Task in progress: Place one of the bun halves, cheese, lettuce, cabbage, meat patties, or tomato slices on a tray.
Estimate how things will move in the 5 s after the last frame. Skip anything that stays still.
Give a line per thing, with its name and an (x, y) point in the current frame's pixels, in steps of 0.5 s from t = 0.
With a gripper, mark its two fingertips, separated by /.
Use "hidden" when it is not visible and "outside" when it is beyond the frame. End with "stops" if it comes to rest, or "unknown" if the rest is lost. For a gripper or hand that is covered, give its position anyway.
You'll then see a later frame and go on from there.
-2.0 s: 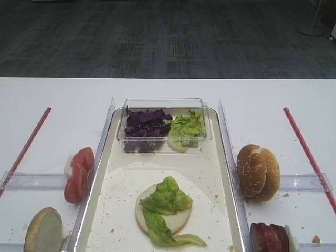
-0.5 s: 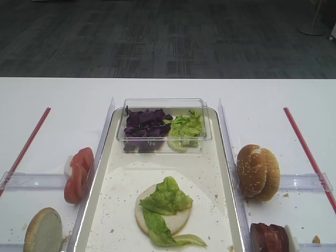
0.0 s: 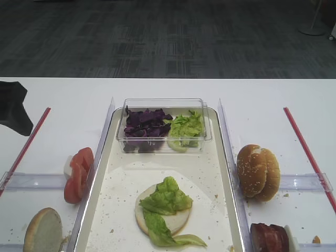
robot's left gripper: outside/(23, 130) (11, 153)/(37, 150) (18, 155)/(43, 153) (41, 149)/(66, 149) (63, 152)/(89, 153) (69, 154)/(92, 156) (74, 166)/(97, 167) (79, 163)/(99, 164) (82, 166)/(102, 167) (84, 164)/(102, 165) (86, 161)/(103, 161)

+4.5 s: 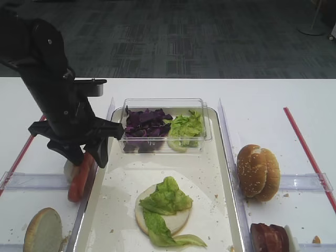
red tomato slice: (84, 172) (84, 172) (84, 172) (83, 172) (83, 171) (83, 171) (82, 165) (82, 157) (83, 152) (95, 158) (126, 150)
robot's left gripper: (84, 164)/(102, 164) (86, 161)/(103, 161) (85, 162)/(102, 162) (85, 162)/(101, 162) (84, 166)/(96, 167) (82, 165)/(90, 165) (82, 165)/(85, 165) (83, 154)/(85, 155) (81, 143)/(84, 144) (95, 150)/(97, 151) (127, 141)/(129, 141)

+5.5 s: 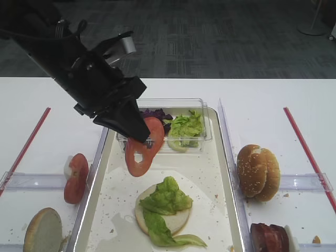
red tomato slice: (144, 147) (156, 166) (166, 185) (169, 202) (167, 198) (166, 203) (164, 205) (163, 205) (162, 205) (160, 206) (159, 206)
robot's left gripper: (144, 139)/(146, 139) (155, 158)/(157, 157) (165, 175)/(166, 174) (169, 194)/(171, 192) (166, 188)/(167, 187) (165, 192)/(167, 190) (164, 198)/(166, 197) (164, 198)/(166, 197) (152, 191)/(159, 184) (149, 194)/(162, 180) (149, 187)/(163, 174)

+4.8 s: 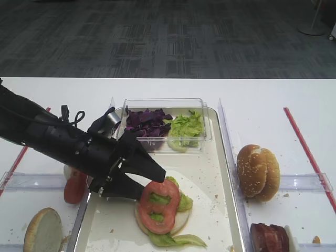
robot's left gripper: (149, 194)/(162, 180) (145, 180)/(160, 169) (133, 137)/(150, 130) (101, 110)/(121, 109) (60, 107)/(83, 112) (49, 105)/(72, 110) (8, 101)/(33, 104) (17, 110)/(41, 110) (13, 124)/(37, 124) outside/(19, 117) outside

